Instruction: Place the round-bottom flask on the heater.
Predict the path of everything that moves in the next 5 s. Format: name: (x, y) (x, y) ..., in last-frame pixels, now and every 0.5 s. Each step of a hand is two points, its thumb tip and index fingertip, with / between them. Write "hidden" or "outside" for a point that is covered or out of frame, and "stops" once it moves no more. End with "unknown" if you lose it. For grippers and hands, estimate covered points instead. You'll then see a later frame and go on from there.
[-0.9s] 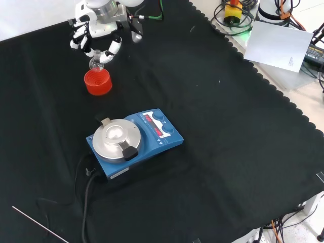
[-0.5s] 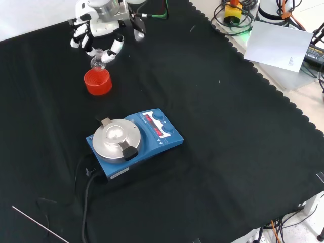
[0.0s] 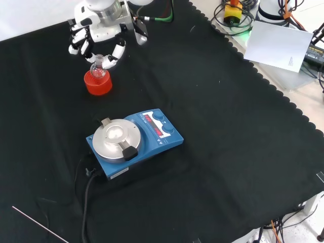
clear round-bottom flask: (98, 67) (101, 82) (114, 103) (121, 115) (120, 118) (115, 121) (114, 124) (110, 122) (110, 123) (111, 124) (112, 127)
white five-fingered robot hand: (104, 65)/(94, 61) (107, 80)/(96, 76) (121, 100)/(109, 98) (128, 111)/(116, 110) (127, 115)/(114, 114) (122, 117)/(110, 116) (121, 119)/(109, 119) (117, 117)/(105, 117) (117, 118)/(105, 118) (117, 119)/(105, 119) (118, 122)/(106, 122)

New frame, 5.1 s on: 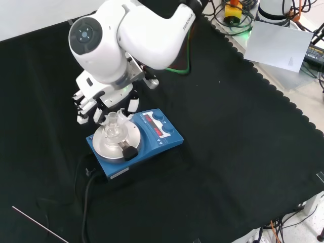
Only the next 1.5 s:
white five-fingered robot hand: (118, 122)/(106, 123) (121, 125)/(100, 125) (124, 127)/(95, 128) (125, 129)/(91, 130)

